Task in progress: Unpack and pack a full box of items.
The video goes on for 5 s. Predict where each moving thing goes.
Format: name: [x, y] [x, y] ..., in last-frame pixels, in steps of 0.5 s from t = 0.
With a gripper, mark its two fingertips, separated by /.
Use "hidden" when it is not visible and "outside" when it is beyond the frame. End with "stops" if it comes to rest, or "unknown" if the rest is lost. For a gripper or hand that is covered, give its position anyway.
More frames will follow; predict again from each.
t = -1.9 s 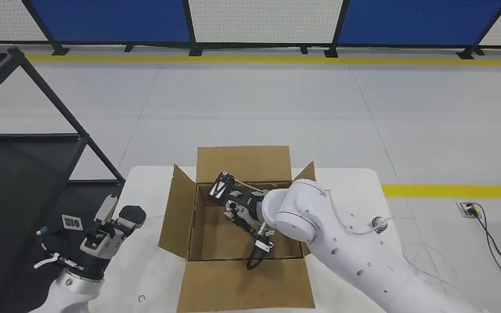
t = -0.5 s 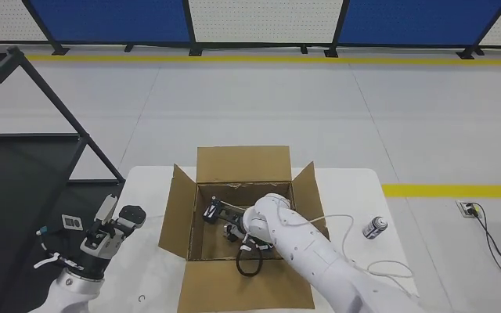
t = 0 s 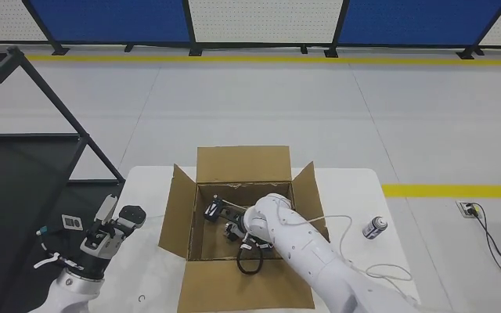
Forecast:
small spray can: [375, 228] [375, 228] [375, 228] [375, 228] [375, 228] [375, 228] [375, 228] [375, 228] [375, 228] [375, 221] [366, 200]
robot's right gripper: [225, 235]/[234, 220] [222, 221]/[232, 204] [219, 213]/[229, 194] [229, 234]/[255, 195] [221, 233]/[252, 185] [340, 209]/[392, 178] [374, 231]/[423, 225] [359, 235]/[400, 232] [362, 227]/[398, 226] [374, 221]/[384, 220] [364, 187]/[376, 184]

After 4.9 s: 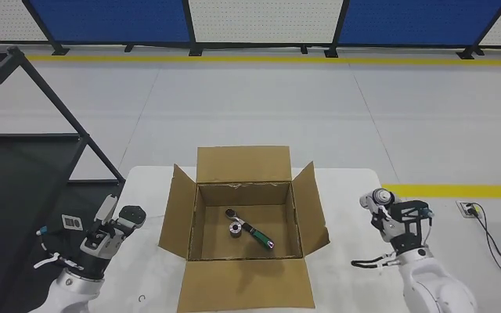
small spray can: [378, 200] [319, 199] [259, 197] [246, 200] [247, 204] [251, 206] [253, 207] stops
robot's right gripper: [372, 196]/[383, 194] [312, 179]/[326, 169] [244, 196]/[253, 185] [243, 206]/[250, 198] [241, 208]/[249, 199] [246, 205]/[254, 199] [248, 206]/[256, 200] [248, 208]/[259, 200] [249, 211]/[264, 200] [249, 212]/[265, 200] [244, 212]/[261, 199]

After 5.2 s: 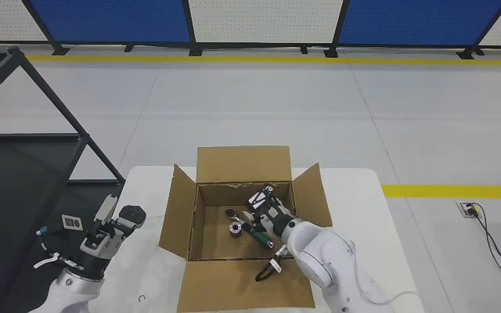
robot's left gripper: [139, 209]/[110, 197] [140, 216]/[114, 212] [143, 239]/[124, 246] [133, 225]/[121, 225] [133, 225]/[120, 226] [136, 228]/[121, 232] [134, 226]/[117, 230] [136, 225]/[120, 228] [132, 223]/[115, 225] [127, 222]/[111, 222] [162, 223]/[161, 220]
robot's right gripper: [243, 214]/[265, 195] [268, 221]/[307, 183] [310, 221]/[343, 194] [309, 220]/[341, 195] [311, 211]/[339, 196] [297, 200]/[327, 193] [308, 194]/[321, 196] [317, 202]/[317, 202] [313, 194]/[334, 198] [310, 197]/[337, 204] [294, 205]/[315, 206]

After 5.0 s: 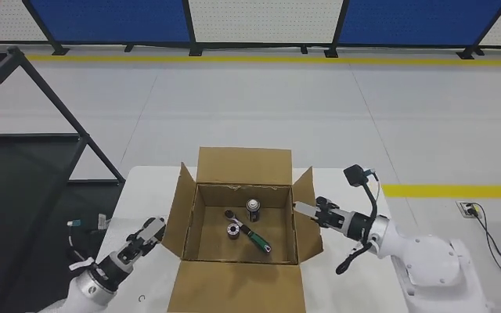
cardboard box: [241, 229] [241, 229] [241, 229] [241, 229] [241, 229] [241, 229] [241, 229] [241, 229] [241, 229] [242, 220] [242, 218]
robot's left gripper: [162, 223]/[161, 220] [193, 233]/[199, 230] [201, 240]/[212, 232] [202, 243]/[215, 233] [200, 240]/[211, 231] [186, 237]/[186, 237] [155, 303]/outside [153, 308]/outside [173, 311]/outside [178, 281]/[158, 290] [181, 268]/[167, 276]
robot's right gripper: [294, 205]/[315, 206] [268, 212]/[288, 210] [253, 215]/[275, 217] [251, 224]/[275, 222] [249, 225]/[273, 222] [252, 215]/[273, 211] [273, 218]/[286, 210] [274, 220]/[287, 212] [276, 224]/[288, 214] [278, 223]/[289, 214] [294, 214]/[302, 207]

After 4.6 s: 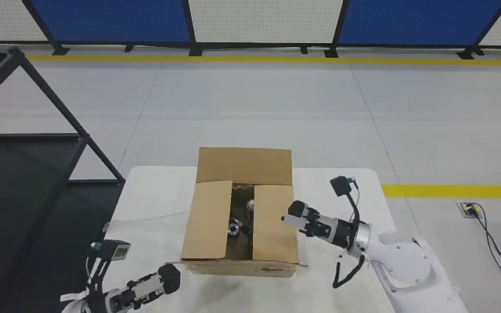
cardboard box: [242, 218] [242, 218] [242, 218] [242, 218] [242, 218] [242, 218] [242, 218] [242, 222] [241, 228] stops
robot's left gripper: [178, 273]/[158, 282] [181, 268]/[167, 276] [184, 239]/[166, 234] [185, 242]/[171, 237] [190, 232]/[177, 218] [192, 231]/[179, 215] [193, 226]/[180, 204] [196, 228]/[183, 206] [196, 224]/[185, 199] stops
robot's right gripper: [283, 219]/[291, 209] [294, 214]/[302, 207] [304, 180]/[302, 191] [303, 176]/[302, 190] [300, 151]/[299, 172] [303, 146]/[306, 169] [286, 147]/[294, 170] [293, 143]/[289, 162] [283, 175]/[281, 184] [278, 194]/[282, 204] [273, 196]/[280, 214]

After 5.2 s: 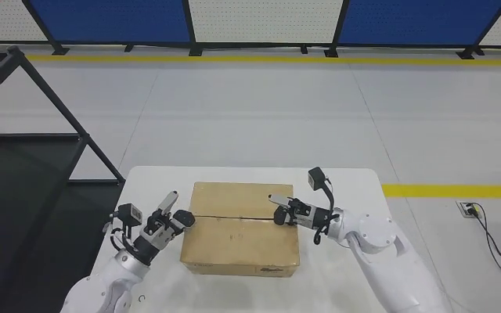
clear tape strip: [146, 223] [146, 223] [146, 223] [146, 223] [146, 223] [133, 217] [117, 210] [99, 195] [103, 184] [122, 183] [140, 182]
robot's left gripper: [190, 215]/[173, 192] [143, 223]/[118, 200] [143, 225]/[119, 202] [157, 242]/[142, 214] [166, 233]/[150, 204] [158, 220]/[135, 194] [137, 208]/[105, 186] [130, 198]/[95, 180] [135, 191]/[103, 173] [145, 188]/[118, 171] [164, 187]/[146, 171]

